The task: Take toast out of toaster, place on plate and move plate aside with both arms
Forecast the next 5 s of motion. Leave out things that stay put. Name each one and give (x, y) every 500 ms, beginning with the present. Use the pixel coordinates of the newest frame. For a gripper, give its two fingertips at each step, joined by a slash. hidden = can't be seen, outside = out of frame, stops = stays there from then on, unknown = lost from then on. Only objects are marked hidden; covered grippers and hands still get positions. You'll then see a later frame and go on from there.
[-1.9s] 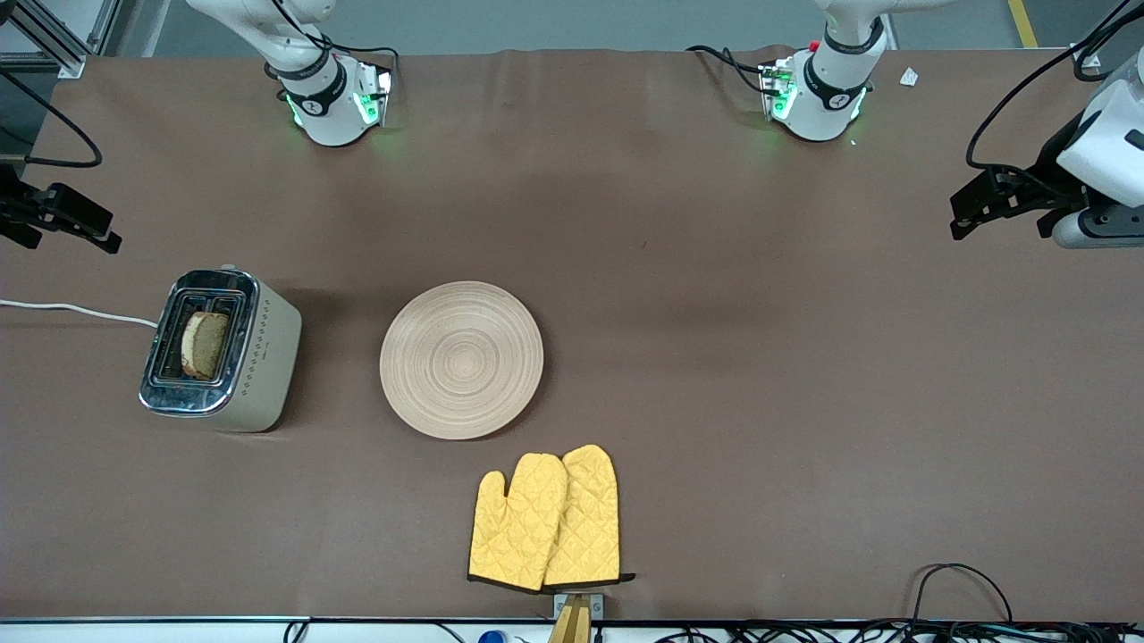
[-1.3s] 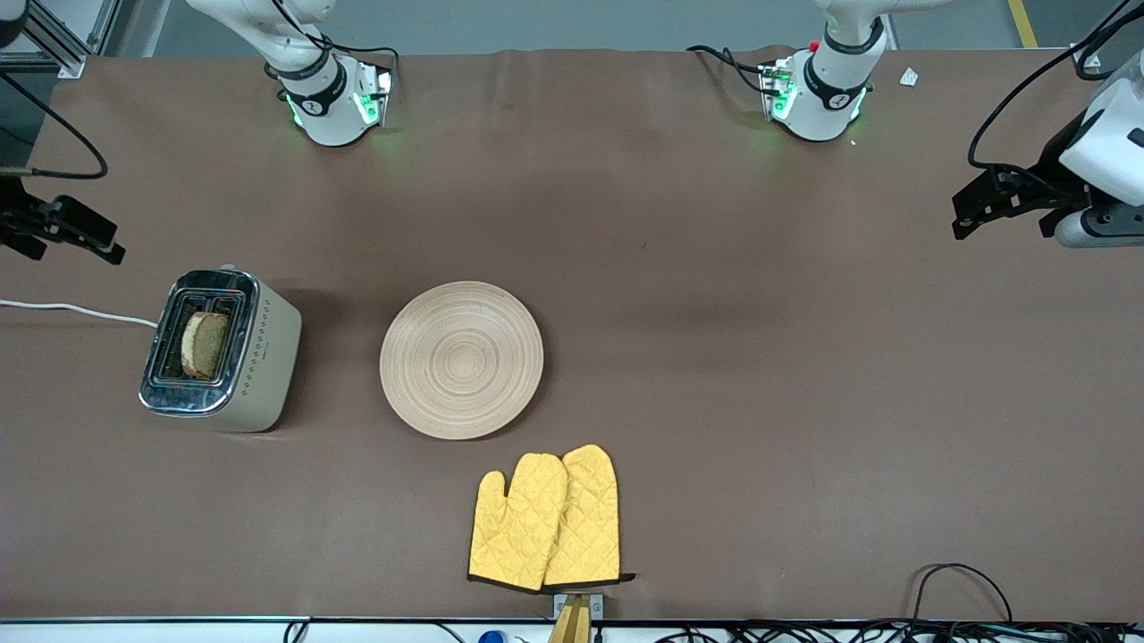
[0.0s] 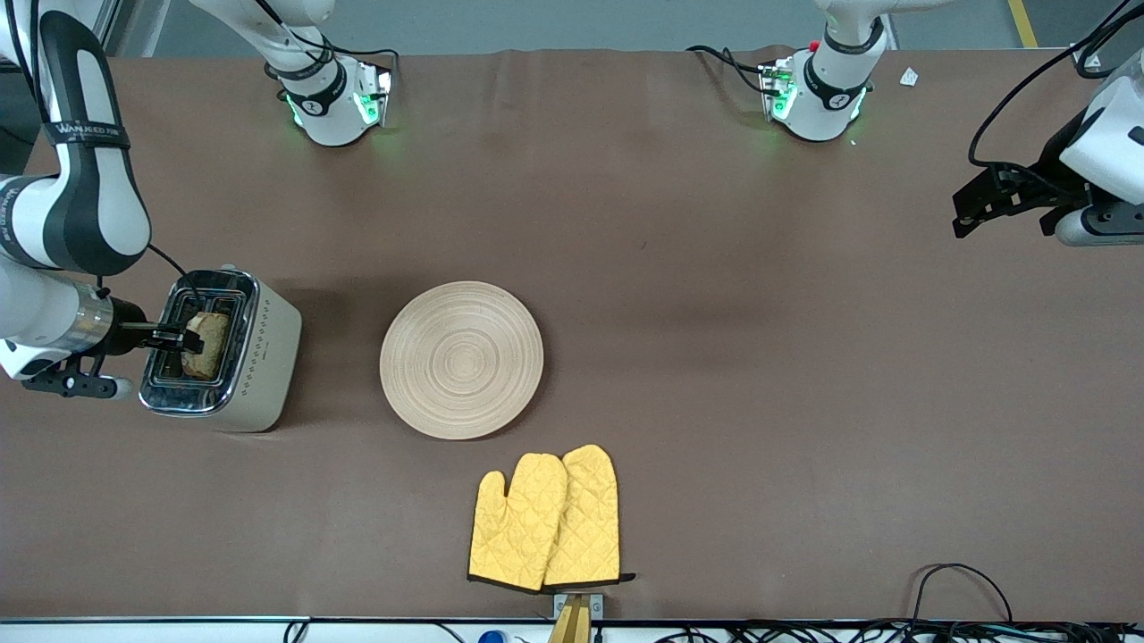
slice of toast: (211, 345) (213, 343) (209, 325) (357, 354) (419, 364) (443, 367) (443, 366) (429, 362) stops
robot's right gripper: (171, 344)/(199, 348) (193, 343)/(196, 343) (172, 318)/(175, 318) (338, 341)/(341, 341) (402, 362)/(404, 362) (438, 358)/(440, 358) (419, 357)/(421, 357) (392, 354)/(396, 354) (378, 352)/(402, 351) (374, 351)/(402, 350) (347, 350)/(380, 344)

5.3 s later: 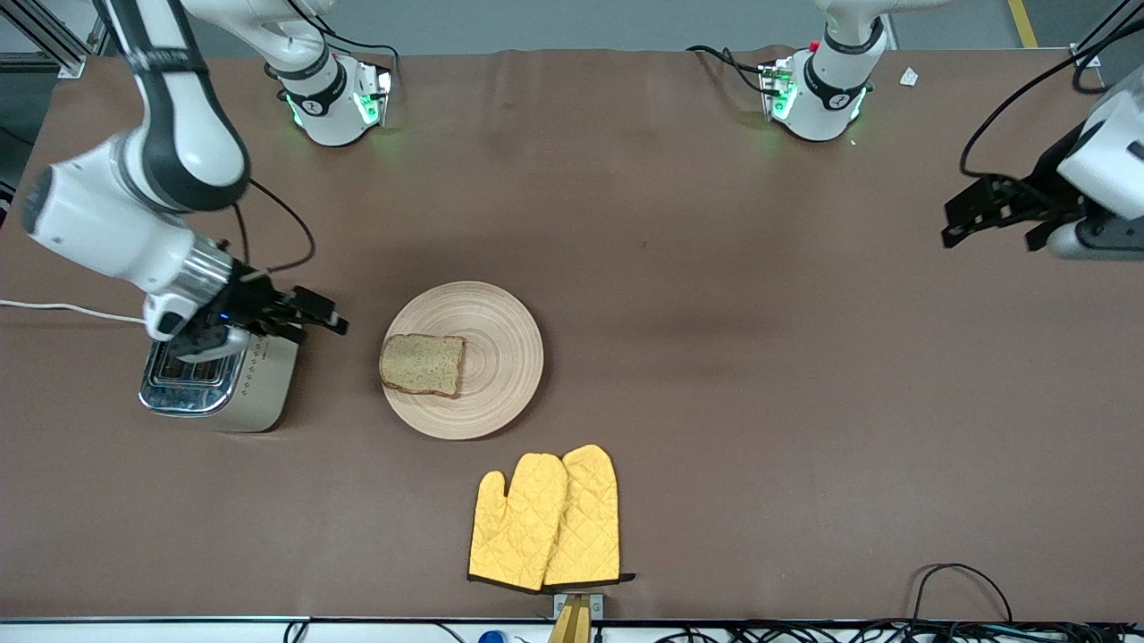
slice of toast: (422, 364) (422, 364) (422, 364) (422, 364) (422, 364) (422, 364) (422, 364) (423, 363) (433, 363) (511, 377) (588, 391)
round wooden plate: (461, 359) (461, 359) (461, 359) (461, 359) (461, 359) (461, 359) (461, 359) (461, 358) (471, 359) (553, 375) (634, 392)
robot's left gripper: (945, 243)/(1020, 246) (801, 316)/(857, 334) (675, 356)/(715, 374) (585, 360)/(616, 375) (555, 342)/(575, 353) (534, 339)/(552, 348) (530, 344)/(546, 352) (516, 343)/(531, 349) (526, 351)/(528, 352) (552, 384)/(555, 385) (648, 401)/(649, 402)
robot's right gripper: (304, 338)/(344, 329) (139, 265)/(190, 256) (30, 204)/(106, 203) (49, 203)/(127, 203) (41, 200)/(120, 200) (10, 195)/(95, 197) (14, 212)/(96, 215) (24, 224)/(103, 228) (33, 229)/(110, 232) stops

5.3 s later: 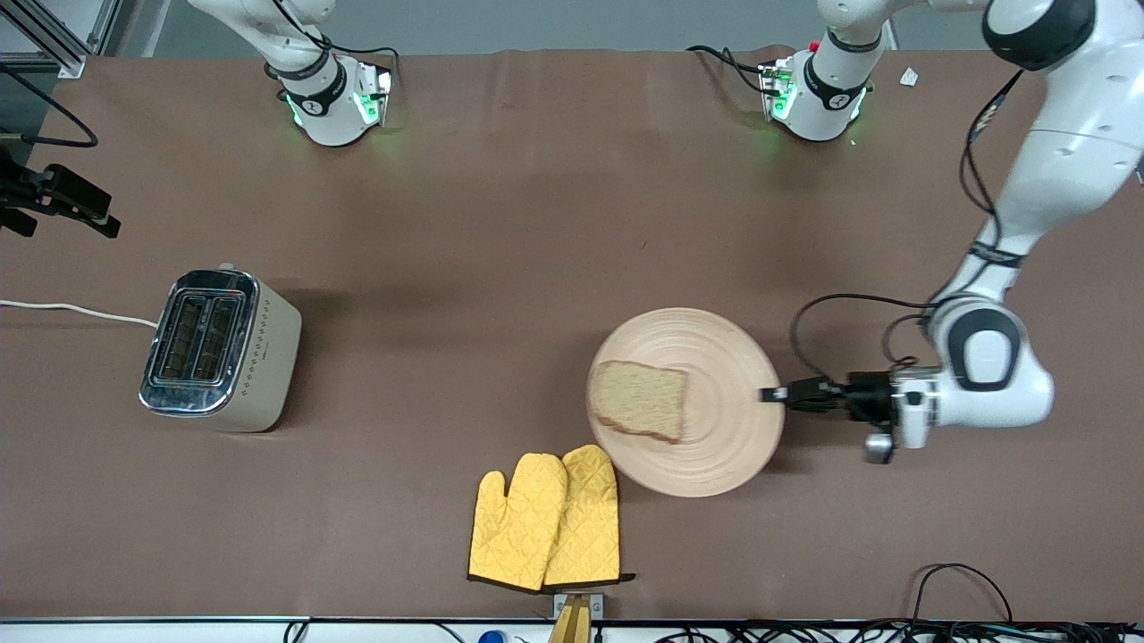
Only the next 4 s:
slice of toast: (638, 400) (775, 384) (810, 387) stops
round wooden plate: (686, 402) (821, 383) (853, 384) stops
robot's left gripper: (760, 396)/(761, 398) (898, 373)/(898, 374) (918, 373)/(918, 374) (919, 374)/(919, 376) (950, 374)/(951, 384) (977, 371)/(991, 388) (974, 338)/(1022, 354) (953, 293)/(1021, 308) (986, 220)/(1068, 227)

